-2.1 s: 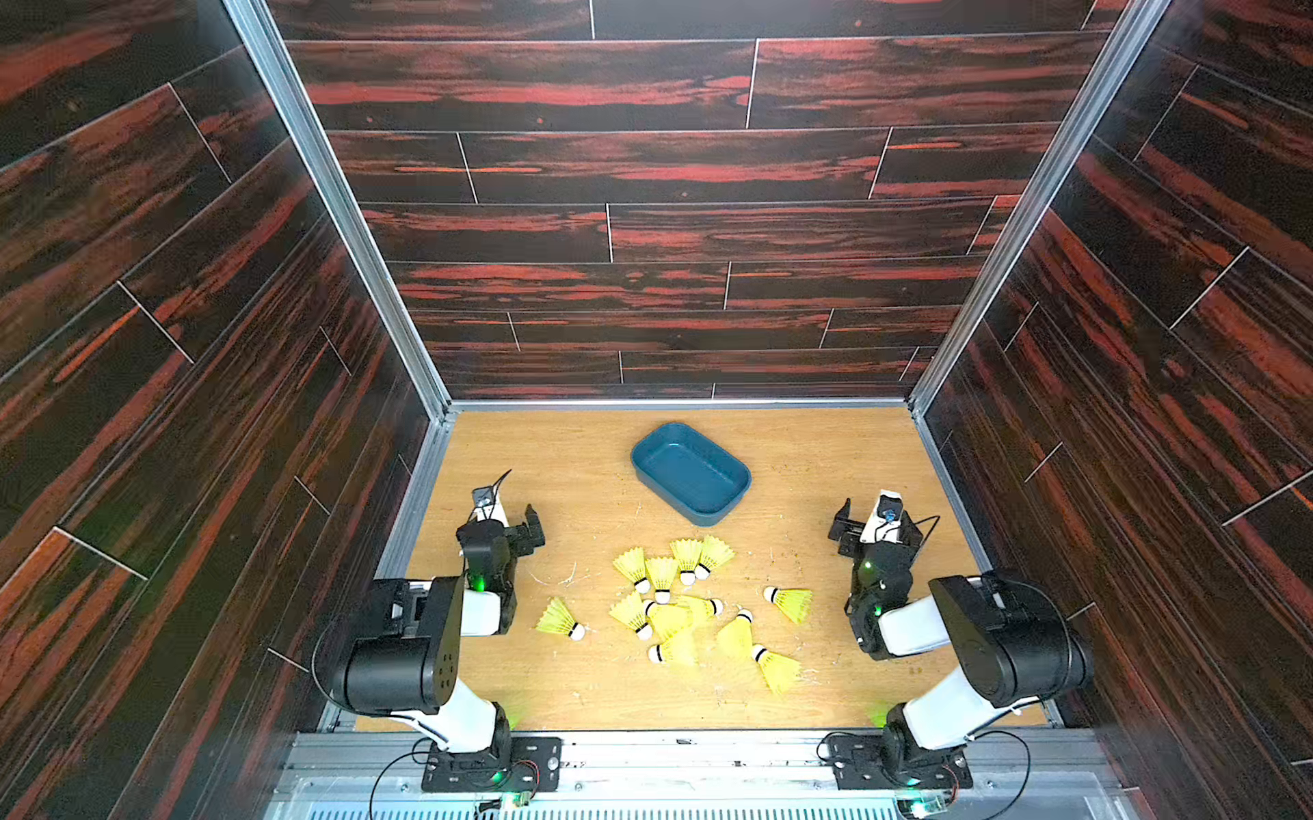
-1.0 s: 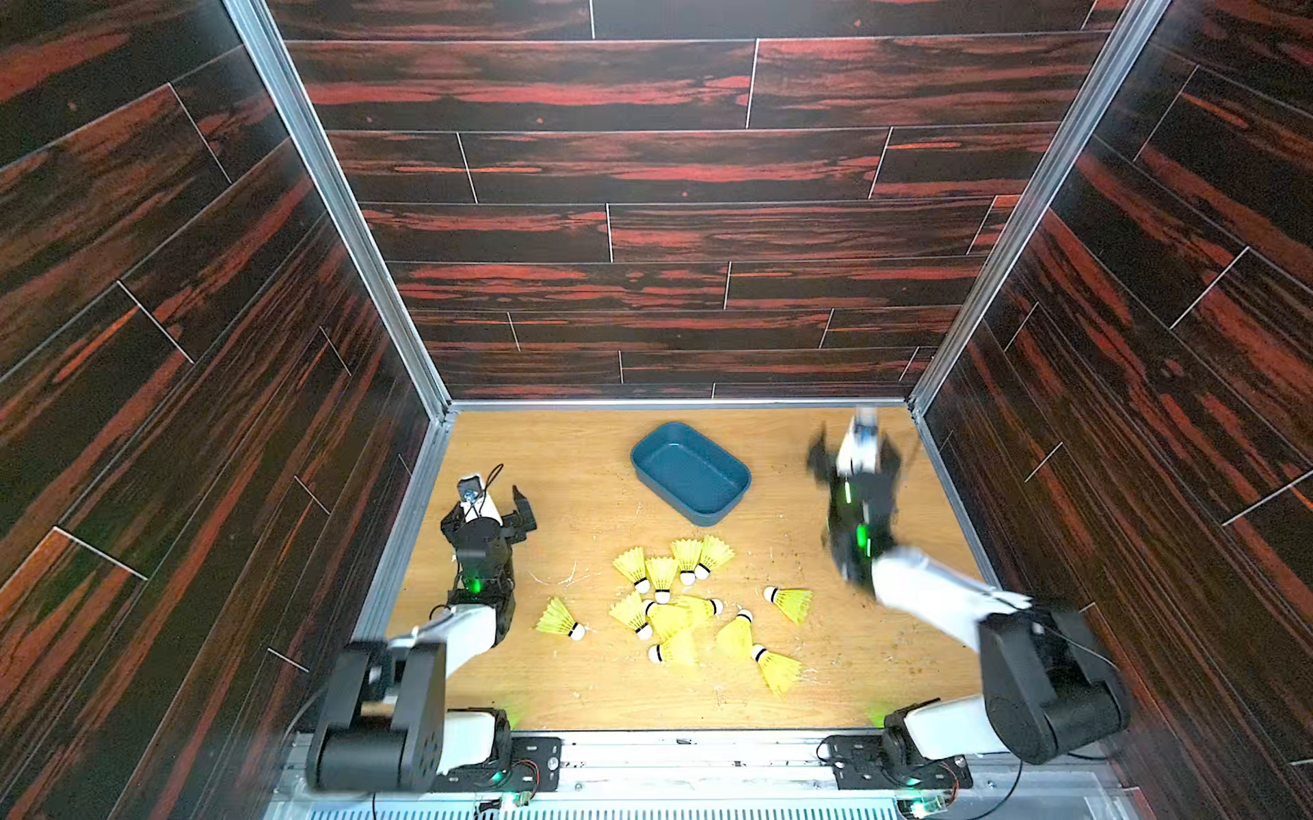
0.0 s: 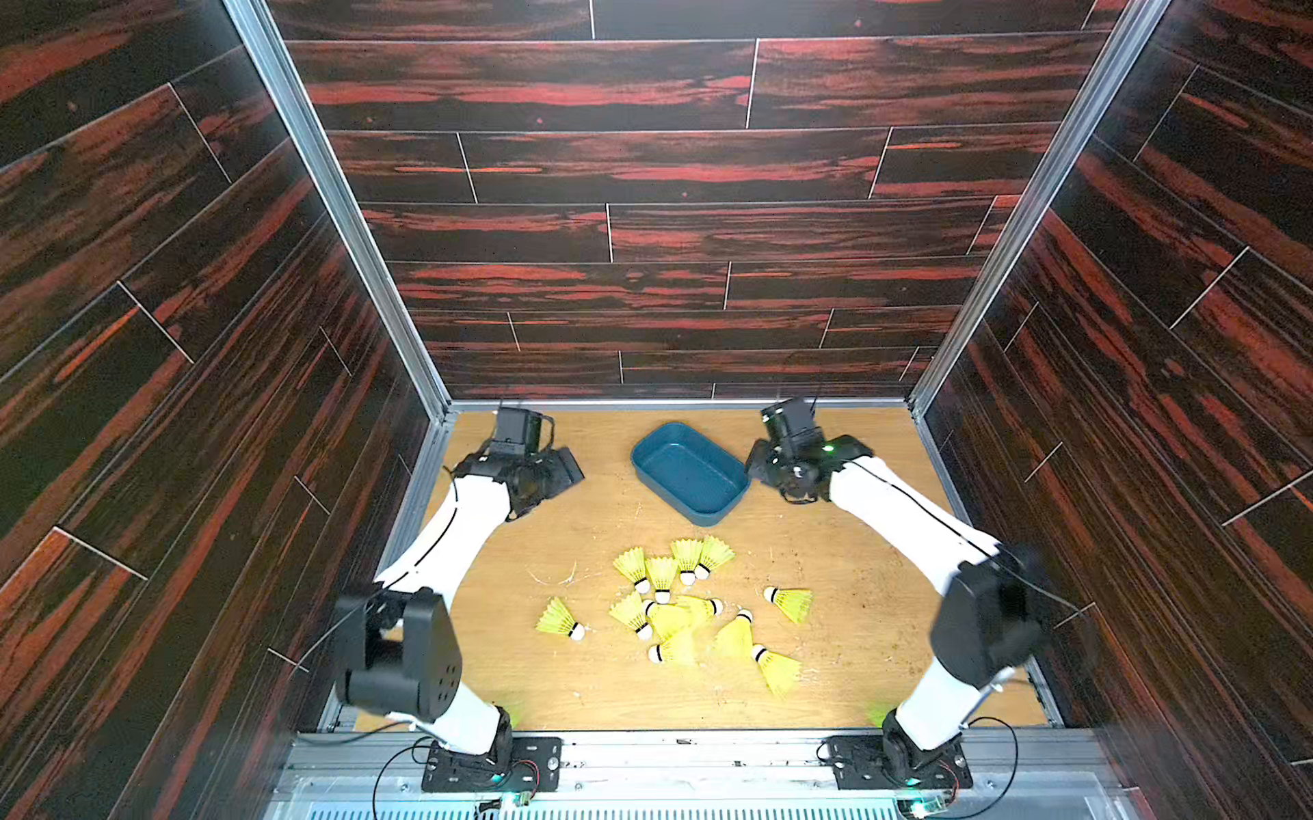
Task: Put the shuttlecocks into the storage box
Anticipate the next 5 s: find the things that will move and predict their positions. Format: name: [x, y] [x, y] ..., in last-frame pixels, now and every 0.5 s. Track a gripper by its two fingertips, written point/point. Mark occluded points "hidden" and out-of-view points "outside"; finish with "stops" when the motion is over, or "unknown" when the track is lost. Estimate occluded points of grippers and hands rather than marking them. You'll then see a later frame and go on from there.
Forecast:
blue storage box: [689, 474] [689, 474] [689, 474] [685, 480] [702, 484] [700, 501] stops
robot's left gripper: [538, 495]/[577, 472] [567, 516]/[603, 499] [570, 517]/[605, 501] [571, 517]/[604, 502] [572, 524]/[603, 510] [574, 533]/[606, 520] [577, 539]/[609, 527] [577, 539]/[610, 527] [571, 557]/[602, 543] [561, 634]/[585, 611] [562, 641]/[580, 615]
robot's right gripper: [753, 458]/[780, 471] [731, 475]/[751, 489] [725, 489]/[739, 498] [741, 490]/[743, 491] [760, 488]/[762, 488] [757, 496]/[759, 496] [752, 500]/[757, 500] [752, 496]/[779, 496] [744, 504]/[773, 502] [674, 592]/[700, 571] [667, 608]/[688, 587]

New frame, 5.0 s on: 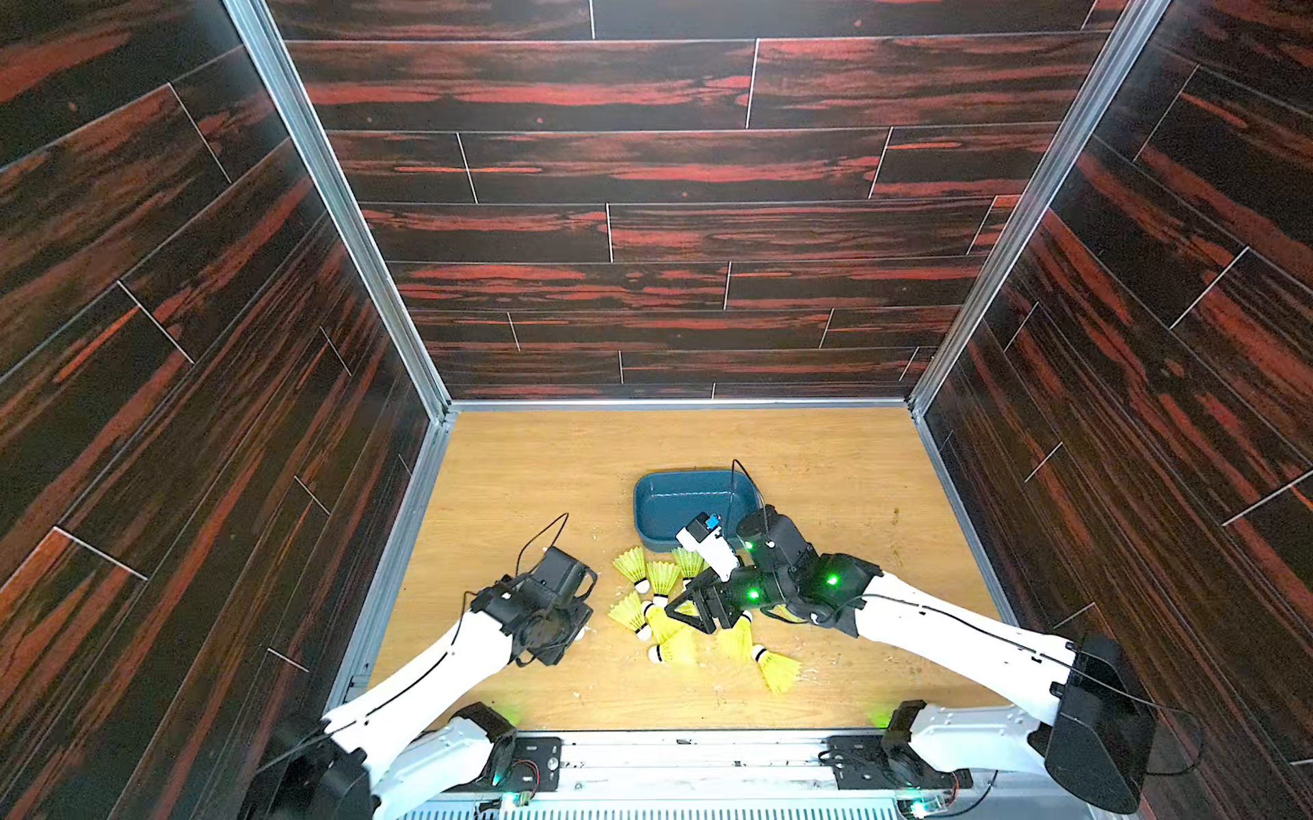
yellow shuttlecock: [560, 619] hidden hidden hidden [653, 506] stops
robot's left gripper: [562, 641]/[580, 615] [570, 638]/[581, 622] [575, 587]/[586, 577] [641, 513]/[654, 509] [650, 518]/[663, 515] [650, 523]/[663, 520] [648, 524]/[660, 522] [646, 525]/[658, 524] [640, 522]/[661, 520] [636, 516]/[665, 514] [632, 493]/[667, 488]
robot's right gripper: [667, 608]/[688, 587] [666, 607]/[688, 587] [678, 568]/[705, 555] [715, 500]/[747, 501] [721, 491]/[750, 495] [718, 490]/[745, 497] [718, 488]/[744, 495] [720, 490]/[746, 498] [720, 490]/[747, 498] [727, 485]/[754, 495] [755, 527]/[782, 546]

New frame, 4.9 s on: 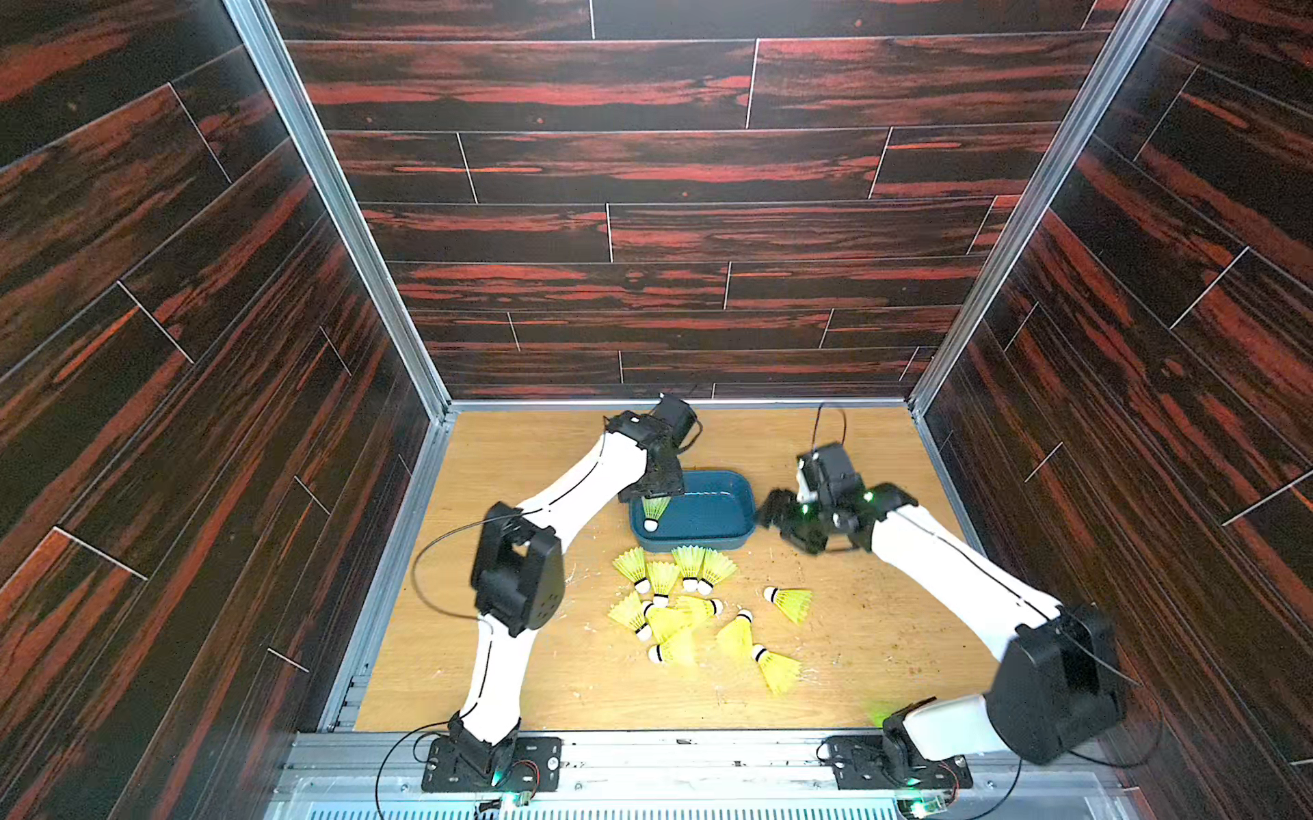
robot's left gripper: [633, 494]/[668, 489] [651, 516]/[686, 520] [682, 550]/[712, 560] [684, 553]/[713, 562] [680, 572]/[708, 578] [679, 571]/[707, 576] [665, 541]/[692, 535] [631, 511]/[655, 497] [625, 518]/[649, 501] [627, 518]/[651, 501] [635, 511]/[658, 494]
robot's right gripper: [756, 515]/[783, 533] [760, 577]/[781, 607] [767, 583]/[783, 615] [774, 570]/[790, 599] [767, 581]/[783, 605] [772, 586]/[781, 597] [753, 509]/[764, 517] [707, 498]/[721, 499] [701, 512]/[715, 511] [713, 508]/[726, 507] [721, 512]/[734, 510]

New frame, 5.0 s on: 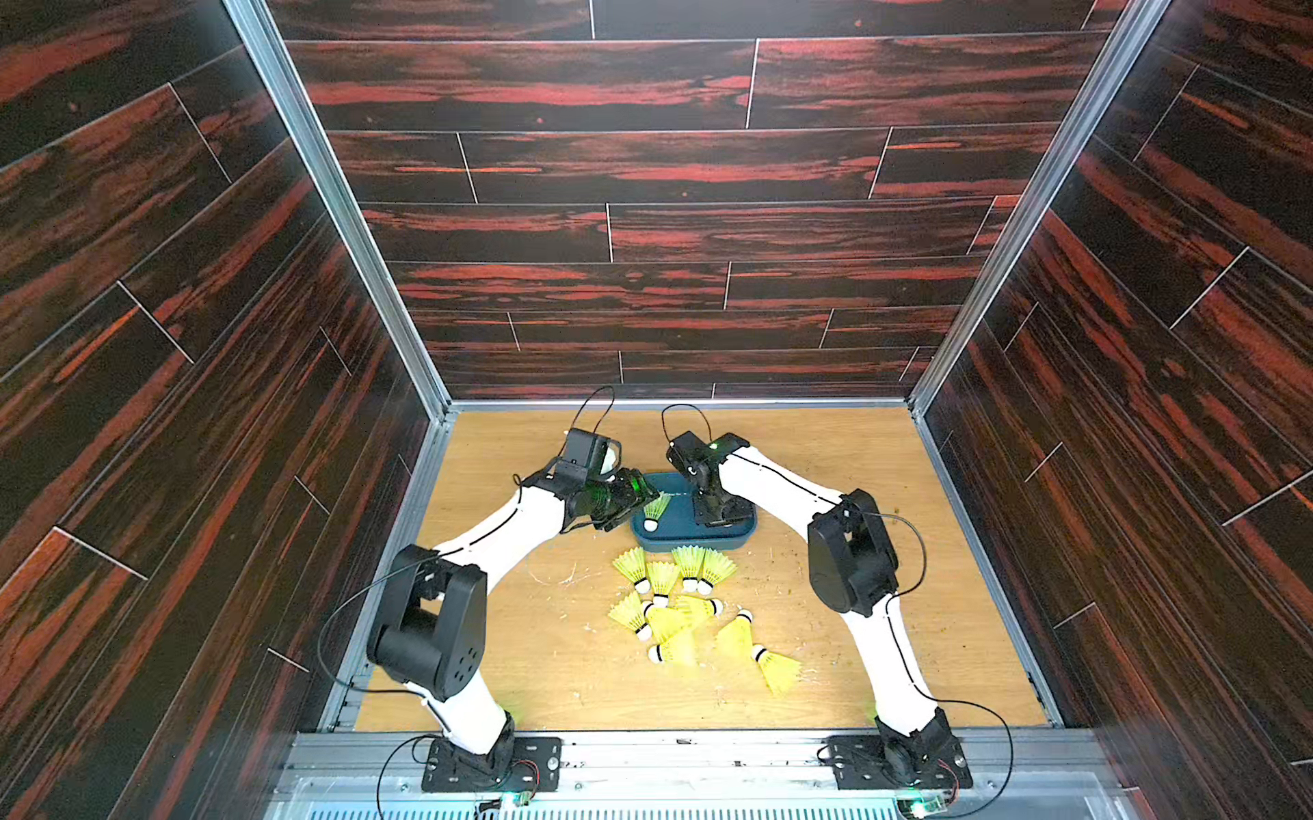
robot's left gripper: [634, 511]/[657, 494] [635, 511]/[659, 494] [636, 511]/[659, 495] [636, 511]/[659, 495] [635, 512]/[659, 495] [625, 523]/[650, 506] [617, 580]/[642, 561] [611, 616]/[634, 596] [618, 633]/[638, 612] [629, 635]/[645, 618] [634, 632]/[650, 616]
robot's right gripper: [721, 512]/[733, 511] [725, 512]/[737, 510] [723, 511]/[741, 509] [720, 509]/[742, 507] [712, 488]/[740, 486] [703, 473]/[738, 472] [711, 544]/[743, 537] [711, 591]/[738, 580] [709, 604]/[735, 592] stops

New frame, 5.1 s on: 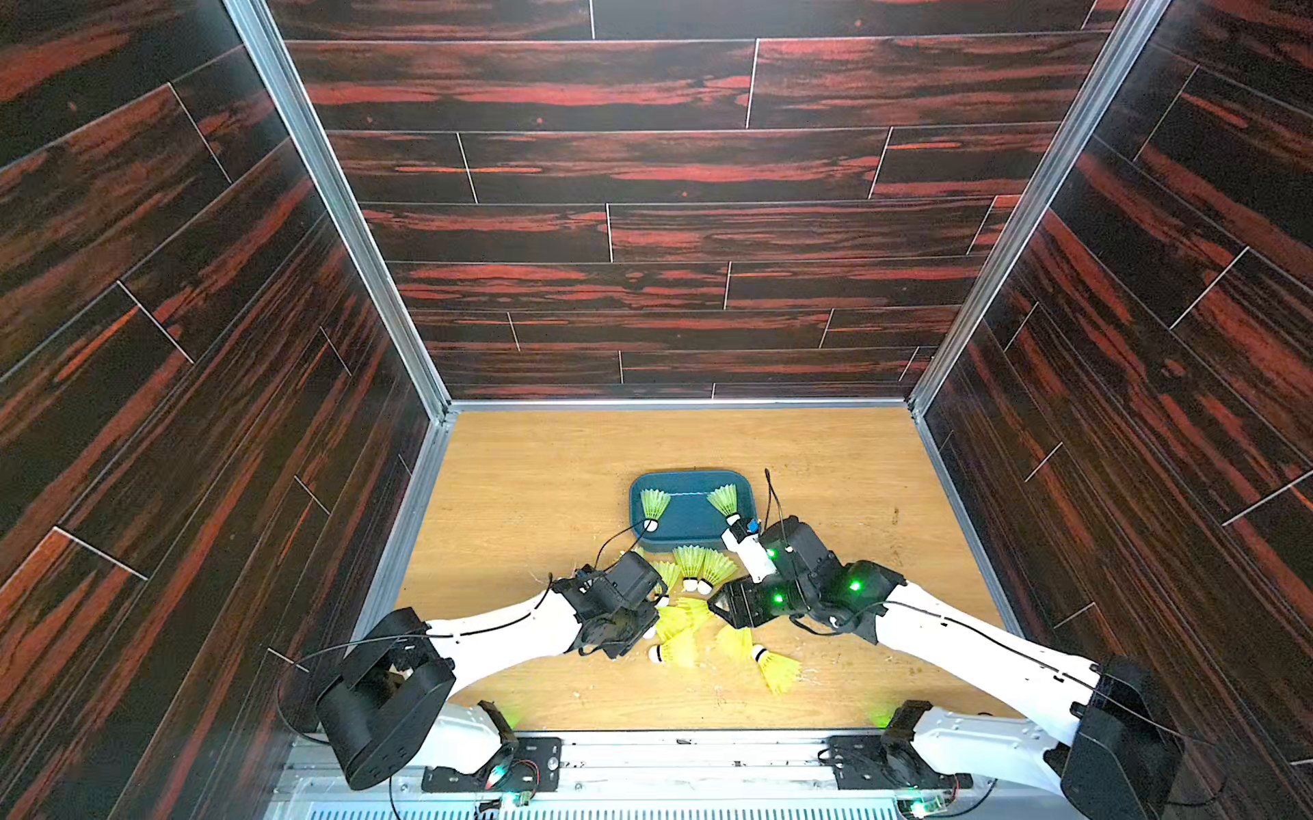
yellow shuttlecock: [630, 615] hidden hidden hidden hidden hidden [684, 507] stops
robot's left gripper: [634, 634]/[650, 617] [639, 634]/[650, 623] [639, 634]/[650, 623] [616, 633]/[628, 624] [637, 544]/[651, 539] [676, 516]/[689, 514] [681, 518]/[694, 517] [674, 522]/[686, 521] [668, 523]/[681, 523] stops
robot's right gripper: [710, 601]/[736, 590] [711, 600]/[738, 590] [711, 601]/[737, 591] [713, 578]/[739, 570] [730, 512]/[759, 511] [735, 491]/[762, 495] stops

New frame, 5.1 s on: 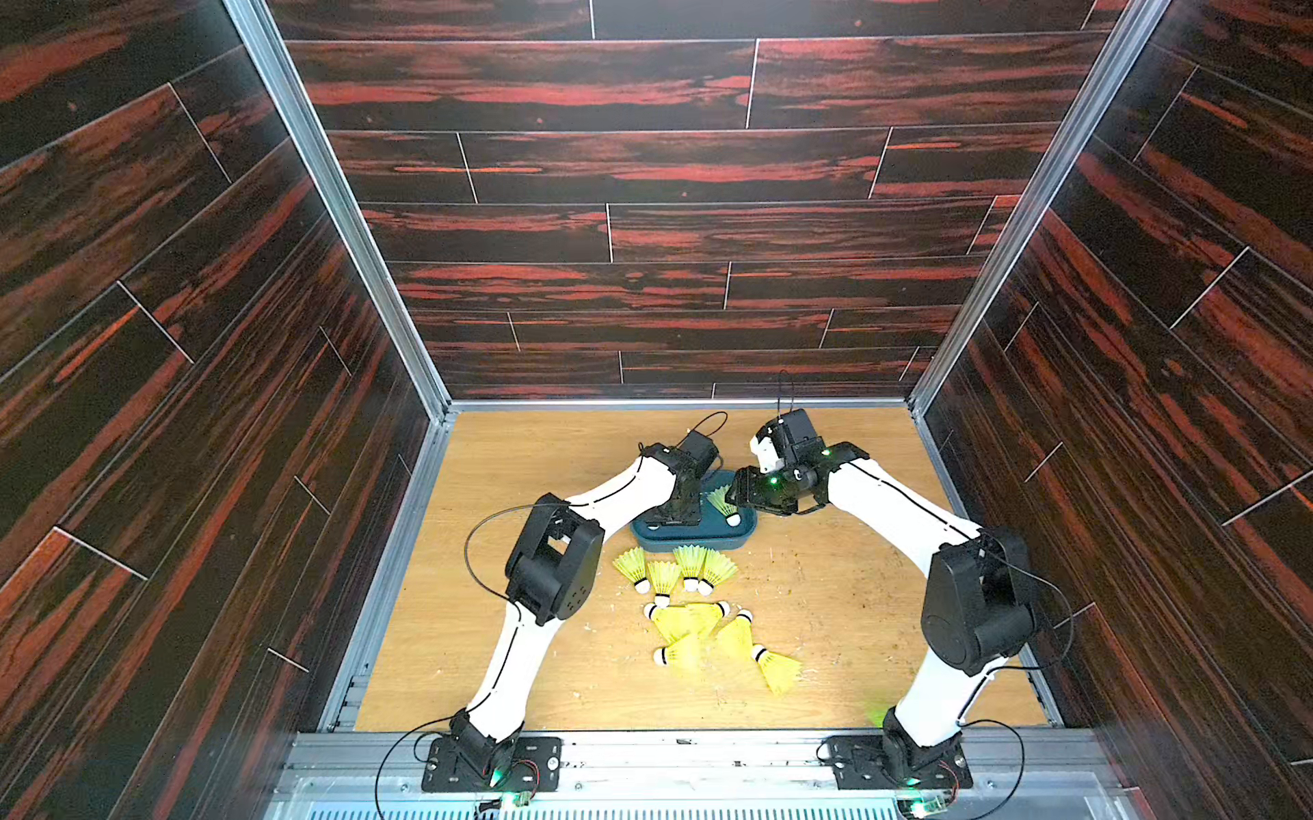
robot's left gripper: [660, 519]/[684, 519] [663, 508]/[686, 509] [665, 508]/[684, 509] [667, 509]/[685, 511] [667, 510]/[686, 512] [670, 515]/[688, 515] [666, 518]/[689, 518] [663, 511]/[690, 508] [650, 517]/[680, 512] [605, 559]/[635, 549] [566, 608]/[600, 591]
robot's right gripper: [728, 493]/[754, 498] [728, 493]/[754, 498] [728, 493]/[754, 498] [728, 493]/[754, 498] [728, 493]/[754, 498] [728, 496]/[754, 501] [730, 498]/[756, 502] [731, 511]/[758, 515] [704, 539]/[731, 536] [681, 583]/[707, 573] [648, 595]/[673, 583]

